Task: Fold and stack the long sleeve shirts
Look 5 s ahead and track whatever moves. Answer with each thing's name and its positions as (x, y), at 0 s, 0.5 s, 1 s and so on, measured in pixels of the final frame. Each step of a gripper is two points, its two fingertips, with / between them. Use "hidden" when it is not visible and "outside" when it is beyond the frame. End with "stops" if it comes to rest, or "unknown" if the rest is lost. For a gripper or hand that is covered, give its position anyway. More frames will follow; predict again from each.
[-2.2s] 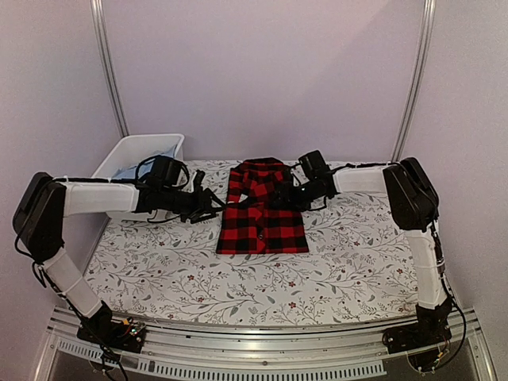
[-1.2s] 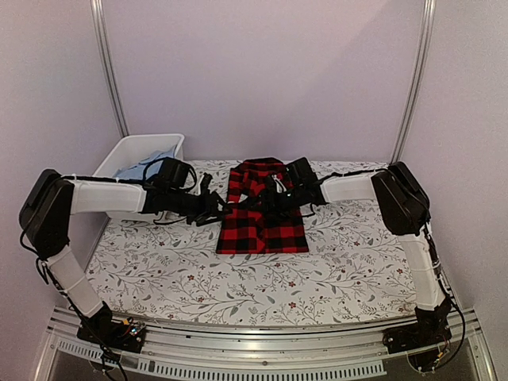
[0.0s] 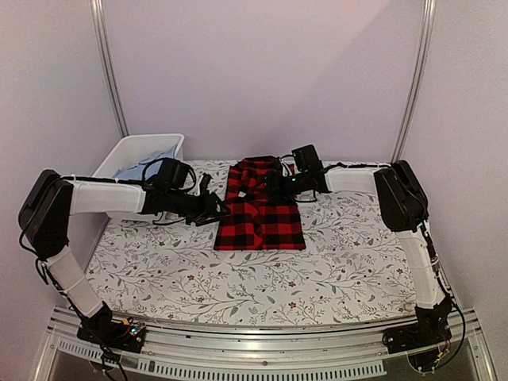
red and black plaid shirt: (260, 205) (260, 205) (261, 205) (262, 205) (262, 205) (262, 205) (262, 205) (262, 205) (262, 205) (257, 223) (252, 238)
robot's left gripper: (221, 218)/(230, 212) (231, 210)/(236, 207) (248, 209)/(254, 206) (245, 202)/(253, 199) (213, 231)/(221, 229) (209, 246)/(217, 244) (212, 247)/(219, 246) (216, 248)/(222, 247) (220, 247)/(220, 247) (214, 258)/(214, 258) (203, 265)/(203, 265)
robot's right gripper: (255, 188)/(267, 197) (273, 196)/(281, 200) (289, 208)/(296, 212) (290, 201)/(298, 204) (297, 227)/(305, 229) (301, 239)/(308, 240) (301, 244)/(308, 245) (301, 249)/(307, 249) (305, 249)/(305, 249) (303, 265)/(303, 265) (295, 273)/(295, 273)

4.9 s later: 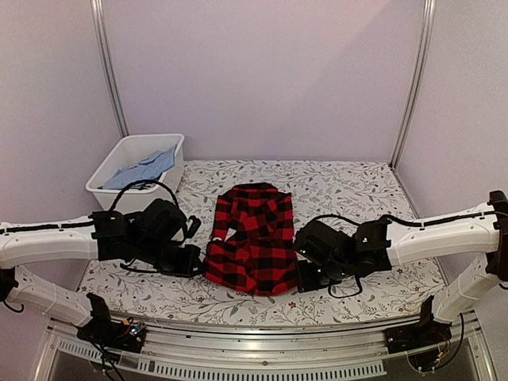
red and black plaid shirt: (252, 240) (251, 221) (257, 214) (260, 225) (263, 236) stops
robot's left gripper: (204, 270)/(204, 270) (214, 192)/(214, 192) (228, 200)/(228, 200) (229, 224)/(229, 224) (222, 215)/(222, 215) (210, 206)/(224, 202) (226, 240)/(227, 240) (225, 254)/(225, 254) (222, 251)/(222, 251) (220, 249)/(220, 249) (214, 237)/(216, 237)
robot's right gripper: (298, 280)/(298, 280) (287, 197)/(287, 197) (294, 202)/(294, 202) (313, 225)/(313, 225) (308, 207)/(308, 207) (297, 203)/(312, 205) (261, 207)/(276, 207) (259, 214)/(271, 213) (265, 204)/(278, 203) (282, 215)/(289, 215) (280, 215)/(291, 214)

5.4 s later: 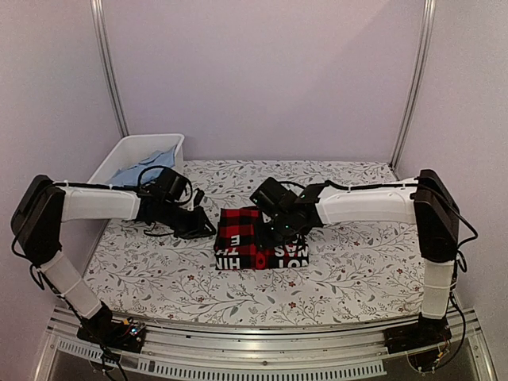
red and black plaid shirt: (262, 239) (262, 239) (262, 239) (261, 239) (256, 240) (243, 237) (226, 223) (213, 211) (218, 216) (242, 230) (253, 237)
robot's left gripper: (211, 234)/(215, 232) (209, 241)/(219, 237) (212, 244)/(222, 240) (220, 243)/(222, 243) (215, 239)/(215, 239) (205, 224)/(205, 224) (208, 198)/(208, 198) (216, 177)/(216, 177) (217, 178)/(217, 178) (294, 213)/(306, 211) (238, 201)/(252, 197)
robot's right gripper: (257, 242)/(270, 240) (257, 252)/(277, 248) (264, 232)/(290, 229) (287, 235)/(312, 234) (294, 237)/(310, 237) (285, 239)/(290, 239) (259, 241)/(263, 241) (214, 244)/(218, 245) (228, 242)/(240, 246) (301, 201)/(318, 211) (296, 230)/(313, 234)

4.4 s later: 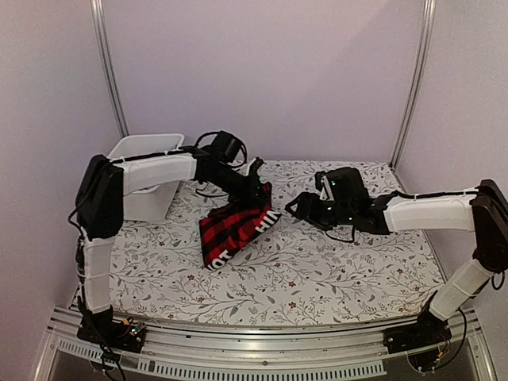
red and black plaid shirt: (237, 227) (253, 236) (254, 237) (260, 239) (268, 241) (269, 241) (269, 241) (289, 228) (312, 213) (332, 200) (348, 192)
robot's left gripper: (268, 203)/(271, 201) (266, 210)/(281, 207) (207, 230)/(218, 226) (215, 237)/(224, 234) (227, 231)/(236, 229) (218, 218)/(228, 216) (214, 217)/(224, 214) (212, 213)/(222, 211) (210, 211)/(219, 209) (211, 208)/(220, 206) (217, 203)/(226, 201)
robot's right gripper: (285, 209)/(301, 217) (298, 220)/(317, 226) (292, 244)/(304, 245) (304, 258)/(304, 258) (308, 256)/(326, 259) (304, 231)/(318, 233) (298, 232)/(309, 233) (305, 228)/(305, 228) (337, 203)/(337, 203) (367, 178)/(367, 178) (382, 177)/(382, 177)

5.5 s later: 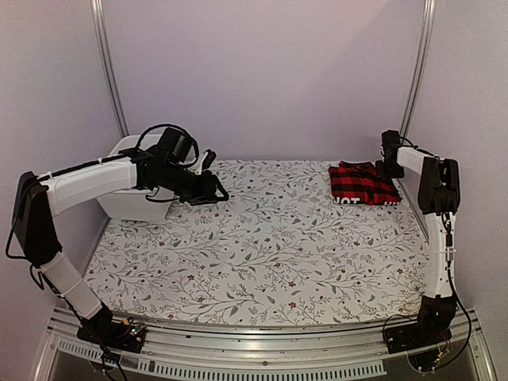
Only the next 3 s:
robot's left gripper: (218, 200)/(227, 198) (209, 190)/(223, 187) (194, 181)/(218, 178) (180, 181)/(204, 179) (173, 179)/(198, 177) stops
robot's right gripper: (382, 174)/(396, 173) (362, 167)/(386, 167) (334, 160)/(363, 163) (342, 163)/(370, 169) (354, 162)/(382, 170) stops

